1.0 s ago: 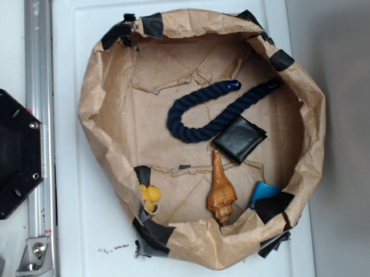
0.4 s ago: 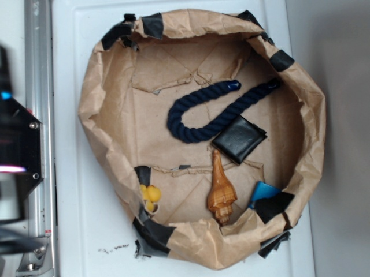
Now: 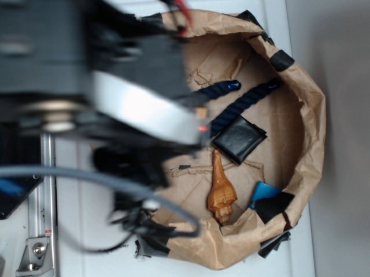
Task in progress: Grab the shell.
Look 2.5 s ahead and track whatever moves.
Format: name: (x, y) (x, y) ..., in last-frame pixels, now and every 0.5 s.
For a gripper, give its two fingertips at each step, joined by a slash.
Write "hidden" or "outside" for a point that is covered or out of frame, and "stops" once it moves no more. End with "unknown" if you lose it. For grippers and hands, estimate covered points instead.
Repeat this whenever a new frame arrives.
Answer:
orange spiral seashell: (221, 192) (221, 192) (221, 192) hidden (218, 190) (208, 179)
black leather wallet: (239, 139) hidden hidden (239, 139) (237, 139) (225, 127)
dark blue rope: (214, 111) (214, 111) (214, 111) (214, 111) (214, 111) (209, 103)
black robot gripper: (168, 144)/(130, 188) (201, 149)/(160, 192) (234, 153)/(191, 197) (241, 163)/(197, 204) (237, 168)/(199, 199) (219, 170)/(195, 186)

